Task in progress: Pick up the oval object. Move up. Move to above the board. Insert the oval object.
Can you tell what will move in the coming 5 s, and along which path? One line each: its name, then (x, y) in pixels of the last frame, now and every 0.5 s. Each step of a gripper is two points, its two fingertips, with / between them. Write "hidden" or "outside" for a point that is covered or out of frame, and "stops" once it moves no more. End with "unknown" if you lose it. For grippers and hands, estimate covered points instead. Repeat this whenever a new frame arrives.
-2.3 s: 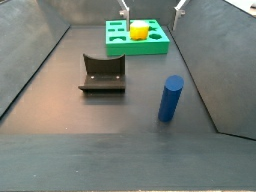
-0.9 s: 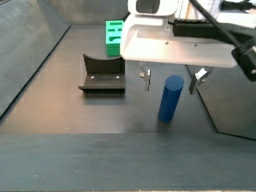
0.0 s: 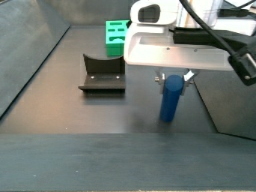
blue oval peg: (172, 98) (171, 97) (171, 93) (179, 71) (187, 49) (187, 31) (176, 18) (165, 6) hidden hidden hidden
gripper: (163, 92)/(180, 93) (163, 90)/(179, 91) (162, 85)/(179, 86) (167, 69)/(185, 70) (174, 47)/(194, 47) (182, 16)/(206, 16) outside outside outside outside outside

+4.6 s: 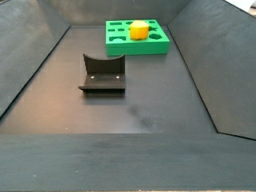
blue oval peg: hidden hidden hidden hidden hidden hidden hidden hidden (131, 8) (131, 13) (130, 18)
gripper: outside outside outside outside outside outside outside outside (130, 1)/(133, 2) (131, 5)/(134, 7) (130, 9)/(132, 12)

